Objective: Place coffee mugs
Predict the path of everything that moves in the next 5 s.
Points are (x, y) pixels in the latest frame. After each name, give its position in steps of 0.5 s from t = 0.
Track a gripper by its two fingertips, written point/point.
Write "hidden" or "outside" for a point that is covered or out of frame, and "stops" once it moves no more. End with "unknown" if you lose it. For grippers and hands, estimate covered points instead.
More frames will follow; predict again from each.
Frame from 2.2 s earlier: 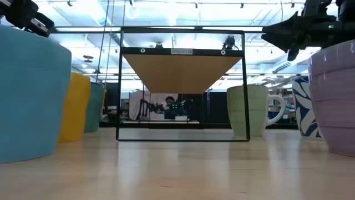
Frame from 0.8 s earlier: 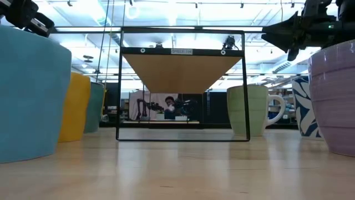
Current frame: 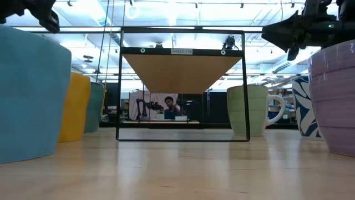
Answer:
light green mug: (253, 110) (253, 110) (253, 110) (253, 110) (253, 110) (253, 110) (255, 110) (257, 109) (253, 97) (238, 75) (214, 67)
robot's left gripper: outside outside outside outside (79, 8)/outside (79, 11)/outside (79, 12)/outside (79, 12)/outside (79, 10)/outside (77, 4)/outside outside
robot's right gripper: (261, 30)/(261, 37) (257, 27)/(256, 35) (244, 45)/(244, 51) (253, 62)/(249, 64) (254, 67)/(249, 68) (261, 77)/(254, 76) (259, 94)/(254, 92) (259, 98)/(257, 97) (257, 92)/(256, 91) (236, 61)/(236, 61) (206, 48)/(206, 48)

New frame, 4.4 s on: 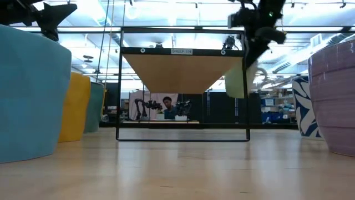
light green mug: (243, 77) (219, 69) (200, 62) hidden hidden hidden hidden hidden hidden hidden hidden
robot's left gripper: (77, 5)/outside (76, 0)/outside outside outside outside outside outside outside outside (80, 15)/(78, 5) (77, 21)/(80, 13)
robot's right gripper: (242, 68)/(242, 68) (211, 48)/(211, 48) (203, 59)/(202, 58) (201, 60)/(200, 60) (198, 59)/(196, 59) (198, 61)/(195, 60) (199, 62)/(195, 59) (199, 62)/(196, 59) (212, 54)/(211, 52) (218, 50)/(220, 49) (214, 50)/(217, 50)

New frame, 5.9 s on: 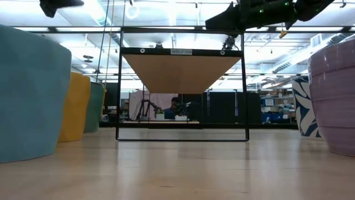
teal green mug: (85, 107) (85, 107) (85, 107) (85, 107) (85, 106) (86, 104) (90, 95) (122, 62) (146, 55) hidden hidden
robot's left gripper: (86, 4)/outside (89, 49)/(91, 43) (91, 72)/(92, 67) (93, 78)/(91, 75) (84, 96)/(79, 96) (88, 103)/(86, 102) (92, 90)/(92, 89) (126, 58)/(126, 57) (149, 54)/(149, 54) (157, 64)/(157, 64) (160, 64)/(160, 64)
robot's right gripper: (206, 23)/(206, 27) (207, 22)/(206, 27) (215, 32)/(214, 35) (223, 37)/(222, 41) stops

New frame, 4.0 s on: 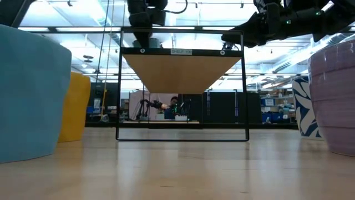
robot's left gripper: (149, 54)/(149, 54) (157, 64)/(157, 64) (160, 64)/(160, 64) (164, 63)/(163, 62) (168, 61)/(168, 61) (174, 59)/(175, 58) (169, 49)/(170, 50) (170, 29)/(169, 27) (133, 39)/(130, 31) (86, 43)/(80, 34) (8, 0)/outside
robot's right gripper: (223, 35)/(222, 38) (223, 36)/(222, 39) (223, 36)/(222, 39) (223, 36)/(222, 39) (223, 36)/(222, 40) (223, 36)/(222, 40) (223, 37)/(222, 40) (224, 38)/(222, 41) (226, 43)/(225, 45) (226, 42)/(226, 44) (226, 40)/(225, 42)

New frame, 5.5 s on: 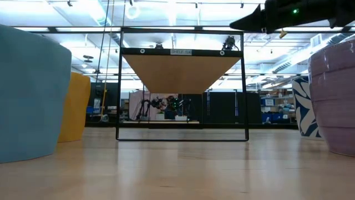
dark gray speckled mug: hidden hidden hidden hidden hidden hidden (12, 33) (52, 35) (102, 40) (140, 45) (155, 49)
robot's left gripper: outside outside outside outside outside outside outside (54, 44)/(52, 44) (122, 27)/(121, 27) (153, 40)/(151, 39) (157, 50)/(155, 49)
robot's right gripper: (230, 27)/(231, 27) (230, 20)/(232, 21) (230, 17)/(231, 18) (230, 17)/(231, 18) (230, 17)/(231, 18) (230, 15)/(231, 16) (230, 14)/(231, 15) (230, 18)/(231, 19) (232, 33)/(232, 35) (236, 37)/(236, 40) (239, 33)/(239, 35)

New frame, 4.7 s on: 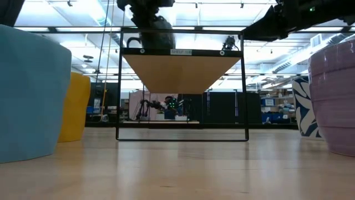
dark gray speckled mug: (155, 48) (155, 50) (156, 52) (157, 55) (158, 57) stops
robot's left gripper: (155, 44)/(154, 44) (156, 53)/(155, 52) (155, 54)/(154, 53) (154, 59)/(152, 58) (158, 59)/(155, 58) (157, 60)/(154, 59) (157, 59)/(153, 59) (158, 53)/(153, 52) (161, 25)/(157, 24) (135, 17)/(130, 10) (67, 42)/(53, 31)

